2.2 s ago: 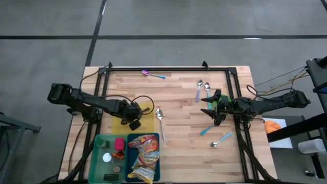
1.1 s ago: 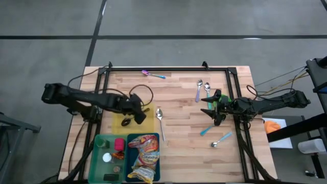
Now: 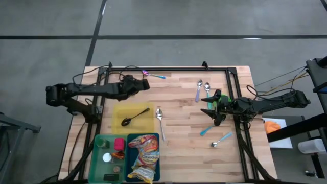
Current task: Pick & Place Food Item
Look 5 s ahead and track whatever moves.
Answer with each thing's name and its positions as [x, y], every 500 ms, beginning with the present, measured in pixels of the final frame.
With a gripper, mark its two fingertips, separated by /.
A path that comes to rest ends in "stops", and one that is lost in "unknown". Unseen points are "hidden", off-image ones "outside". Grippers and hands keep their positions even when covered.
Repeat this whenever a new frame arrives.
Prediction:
robot's left gripper: [138, 84]/[144, 83] [140, 82]/[145, 80] [141, 80]/[146, 78] [146, 84]/[152, 83] [146, 76]/[151, 77] [143, 79]/[149, 79] [147, 85]/[153, 86] [143, 80]/[149, 80] [147, 77]/[153, 77] [148, 74]/[154, 75] [148, 77]/[154, 78]

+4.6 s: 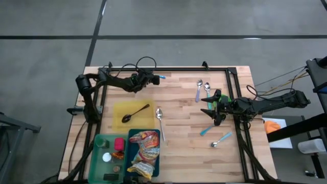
robot's left gripper: [148, 75]/[153, 75] [149, 78]/[154, 79] [152, 70]/[158, 71] [147, 74]/[153, 74] [146, 75]/[151, 75] [147, 75]/[153, 75] [158, 74]/[163, 74] [161, 77]/[167, 76] [156, 72]/[162, 72] [142, 75]/[149, 77] [133, 82]/[137, 88]

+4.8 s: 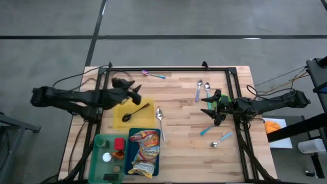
robot's left gripper: [136, 81]/[141, 85] [128, 85]/[131, 91] [127, 87]/[130, 93] [127, 88]/[130, 94] [127, 88]/[130, 93] [126, 90]/[129, 96] stops
robot's right gripper: [201, 109]/[201, 100] [201, 109]/[201, 100] [201, 109]/[201, 100] [201, 109]/[201, 100] [201, 109]/[201, 100] [201, 109]/[201, 100] [201, 109]/[201, 100] [201, 109]/[201, 100] [201, 109]/[201, 100] [201, 106]/[202, 97] [188, 98]/[191, 90]

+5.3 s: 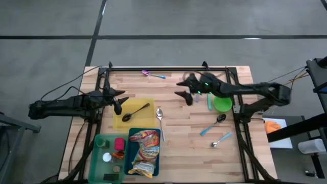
robot's right gripper: [175, 92]/[177, 85] [161, 84]/[164, 78] [158, 76]/[162, 72] [159, 75]/[163, 71] [161, 74]/[165, 69] [162, 75]/[166, 71] [155, 75]/[158, 73] [158, 76]/[162, 75] [163, 80]/[167, 77] [160, 79]/[164, 77] [159, 83]/[163, 80]

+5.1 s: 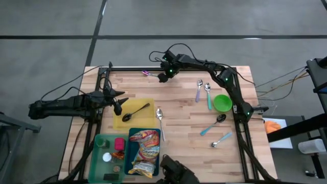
robot's left gripper: [125, 92]/[128, 98] [125, 92]/[128, 98] [125, 92]/[128, 98] [125, 92]/[128, 98] [125, 93]/[128, 98] [125, 92]/[128, 98] [125, 93]/[128, 98] [125, 93]/[128, 98] [125, 93]/[128, 98] [125, 96]/[129, 102] [126, 99]/[129, 105]
robot's right gripper: [159, 83]/[163, 80] [157, 79]/[160, 75] [157, 78]/[160, 73] [154, 79]/[156, 74] [157, 76]/[163, 72] [159, 79]/[165, 76] [158, 78]/[164, 74] [164, 79]/[170, 75] [165, 80]/[169, 75] [160, 80]/[163, 77] [159, 80]/[163, 78]

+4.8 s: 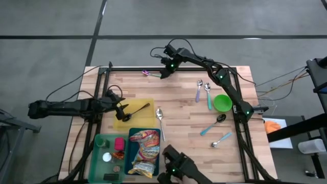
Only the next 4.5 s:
iridescent spoon: [153, 75] [153, 75] [156, 77] [159, 80] [161, 87] [167, 89] [166, 97] [165, 105] [166, 109] [168, 107]
robot's right gripper: [160, 79]/[164, 77] [159, 80]/[163, 79] [161, 81]/[165, 79] [165, 87]/[170, 86] [169, 93]/[173, 90] [173, 98]/[178, 94] [176, 107]/[180, 102] [175, 118]/[178, 111] [174, 122]/[178, 115] [173, 109]/[178, 102]

